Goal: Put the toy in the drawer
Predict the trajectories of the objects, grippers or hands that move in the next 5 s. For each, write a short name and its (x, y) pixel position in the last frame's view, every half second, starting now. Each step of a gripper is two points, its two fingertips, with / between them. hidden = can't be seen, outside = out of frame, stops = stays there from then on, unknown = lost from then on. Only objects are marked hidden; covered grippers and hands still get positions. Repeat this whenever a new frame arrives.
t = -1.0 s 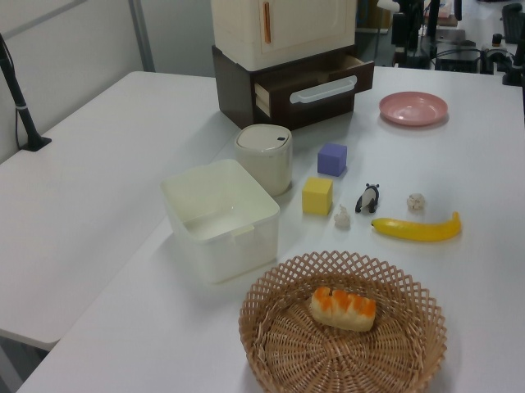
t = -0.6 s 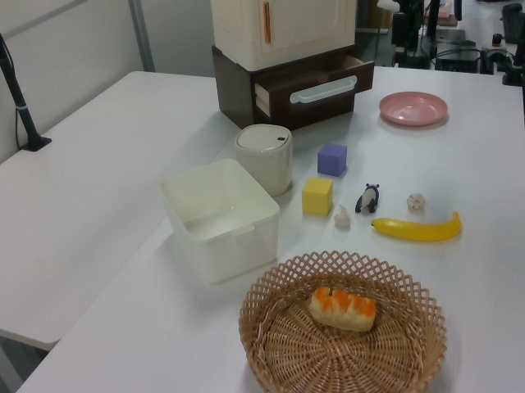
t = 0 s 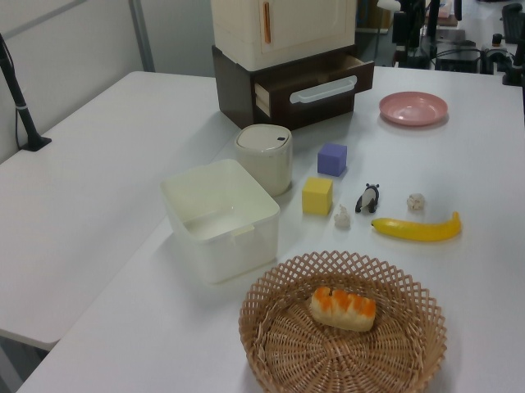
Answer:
black and white toy animal: (367, 199) (367, 199) (367, 199) (367, 199) (367, 199) (367, 199) (367, 199) (367, 199) (367, 199) (366, 191) (355, 152)
gripper: (413, 48)/(402, 62) (412, 51)/(401, 65) (410, 60)/(398, 74) (403, 73)/(392, 88) (397, 92)/(386, 108) (391, 112)/(382, 128) (385, 137)/(377, 156) (369, 165)/(378, 187) (359, 182)/(381, 198) (364, 199)/(375, 207) (354, 155)/(363, 163)

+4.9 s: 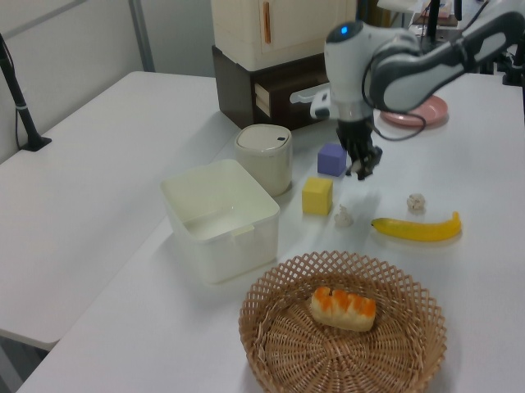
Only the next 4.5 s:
black and white toy animal: (359, 165) (344, 116) (329, 75) (318, 58) (308, 71) (295, 84) (290, 88) stops
gripper: (358, 170)/(367, 177) (342, 119)/(349, 128) (330, 72)/(335, 82) (311, 61)/(314, 72) (315, 52)/(320, 66) (311, 40)/(318, 63) (311, 50)/(313, 72) (356, 49)/(352, 67) (393, 50)/(386, 65) (400, 45)/(391, 60)

